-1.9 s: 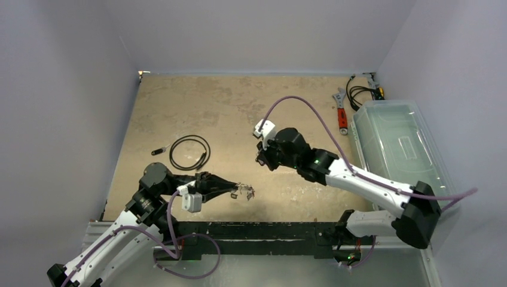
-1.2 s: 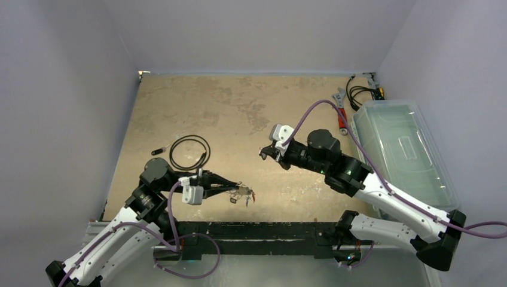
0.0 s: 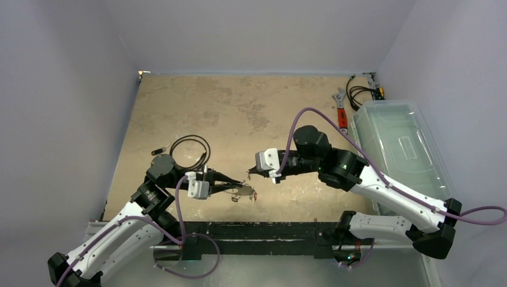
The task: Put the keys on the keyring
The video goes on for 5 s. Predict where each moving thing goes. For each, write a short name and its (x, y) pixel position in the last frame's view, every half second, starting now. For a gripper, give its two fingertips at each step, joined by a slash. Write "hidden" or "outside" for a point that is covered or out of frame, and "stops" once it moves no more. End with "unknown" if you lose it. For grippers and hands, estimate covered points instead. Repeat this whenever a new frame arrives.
silver key with black tag: (249, 174) (247, 178) (245, 178) (244, 179) (246, 179) (247, 184) (248, 184) (248, 179) (246, 177) (245, 181) (247, 185)
robot's right gripper: (249, 171)/(249, 171) (247, 177)/(247, 177) (247, 173)/(247, 173) (242, 178)/(242, 178) (246, 181)/(246, 181) (245, 187)/(245, 187) (245, 184)/(245, 184) (248, 175)/(248, 175) (247, 173)/(247, 173) (244, 182)/(244, 182) (246, 184)/(246, 184)

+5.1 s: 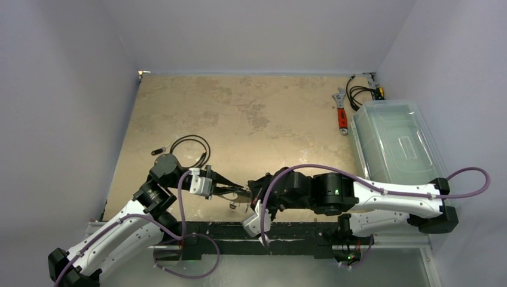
large metal keyring with tagged keys: (241, 197) (241, 196) (241, 195) (242, 197) (241, 198) (242, 205) (241, 209) (243, 212) (243, 212) (242, 212) (236, 212)
silver key with black tag: (248, 186) (251, 185) (252, 177) (254, 158) stops
robot's left gripper: (244, 188)/(243, 190) (244, 188)/(243, 190) (243, 188)/(243, 190) (242, 188)/(242, 190) (242, 189)/(242, 191) (238, 197)/(238, 199) (239, 203)/(237, 204) (237, 206)/(236, 208) stops
robot's right gripper: (248, 185)/(248, 185) (248, 184)/(248, 184) (251, 175)/(251, 175) (254, 147)/(254, 147) (257, 163)/(267, 156) (258, 164)/(261, 146) (258, 192)/(253, 176) (248, 197)/(243, 188) (243, 202)/(238, 194) (239, 205)/(236, 199) (238, 203)/(238, 203)

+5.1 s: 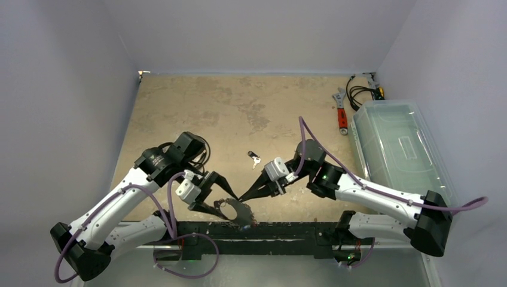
large metal keyring with tagged keys: (235, 212) (239, 175) (246, 191) (245, 183) (246, 185) (243, 182) (244, 185) (245, 185) (242, 184) (238, 182) (235, 188)
robot's left gripper: (240, 200)/(228, 217) (243, 169)/(238, 200) (230, 144)/(240, 172) (236, 166)/(237, 181) (241, 169)/(242, 178) (242, 170)/(242, 175) (242, 170)/(242, 173) (241, 172)/(241, 173) (239, 173)/(239, 175) (236, 175)/(236, 176) (233, 176)/(233, 177)
robot's right gripper: (239, 201)/(239, 201) (242, 172)/(242, 172) (242, 173)/(242, 173) (244, 174)/(244, 174) (243, 173)/(243, 173) (241, 173)/(241, 173) (242, 172)/(242, 172) (242, 182)/(242, 170) (250, 172)/(253, 155) (249, 146)/(262, 136) (252, 158)/(262, 155)

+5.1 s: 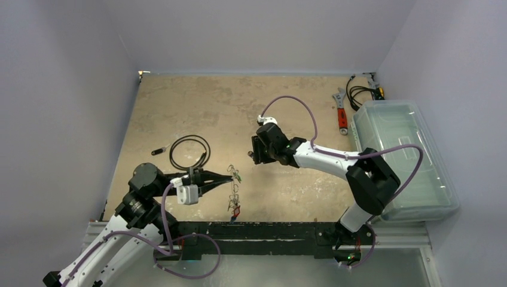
silver key with black tag: (254, 159) (254, 161) (254, 161) (254, 160) (253, 159) (253, 159) (253, 160) (255, 157) (262, 149) (261, 145) (252, 160)
robot's right gripper: (253, 159)/(264, 156) (250, 160)/(258, 160) (250, 156)/(256, 156) (252, 154)/(259, 155) (256, 154)/(263, 155) (256, 154)/(262, 154) (257, 155)/(260, 155) (258, 155)/(258, 155) (261, 148)/(261, 148) (264, 140)/(264, 140) (252, 158)/(252, 158)

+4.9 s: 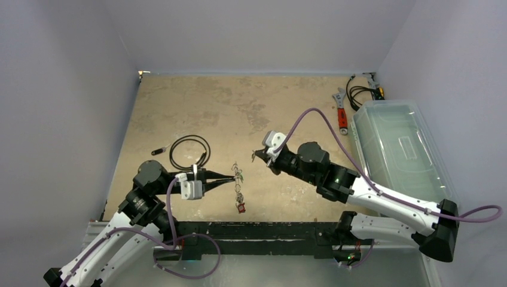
silver key with black tag: (253, 156) (250, 171) (249, 175) (245, 180) (244, 182) (243, 182) (242, 184) (241, 184) (243, 180) (241, 181) (240, 189)
robot's right gripper: (255, 152)/(255, 152) (253, 164)/(253, 164) (250, 172)/(250, 172) (246, 179)/(246, 179) (244, 180)/(244, 180) (243, 181)/(243, 181) (243, 183)/(243, 183) (244, 183)/(243, 180) (245, 182)/(245, 174) (240, 181)/(240, 176) (239, 179)/(239, 179)

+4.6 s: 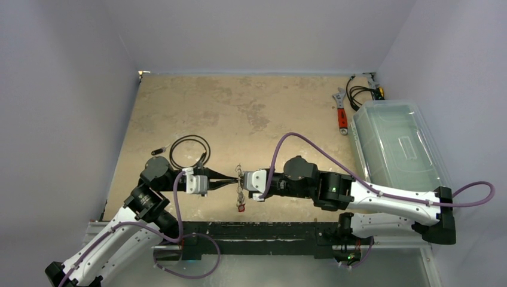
large metal keyring with tagged keys: (240, 186) (242, 188) (247, 183) (254, 173) (259, 169) (258, 170) (258, 171) (256, 172) (257, 173) (263, 180) (260, 173)
silver key with black tag: (241, 182) (240, 191) hidden hidden hidden hidden hidden hidden hidden (261, 197) hidden
robot's left gripper: (238, 179)/(238, 180) (237, 169)/(238, 185) (243, 165)/(243, 177) (244, 141)/(249, 168) (238, 134)/(248, 160) (250, 144)/(252, 163) (253, 154)/(254, 162) (255, 156)/(255, 162) (255, 153)/(256, 166) (254, 160)/(254, 165) (254, 157)/(254, 167)
robot's right gripper: (240, 179)/(240, 178) (240, 180)/(240, 180) (247, 165)/(247, 165) (257, 159)/(257, 159) (264, 153)/(264, 153) (259, 158)/(259, 158) (257, 159)/(257, 159) stops

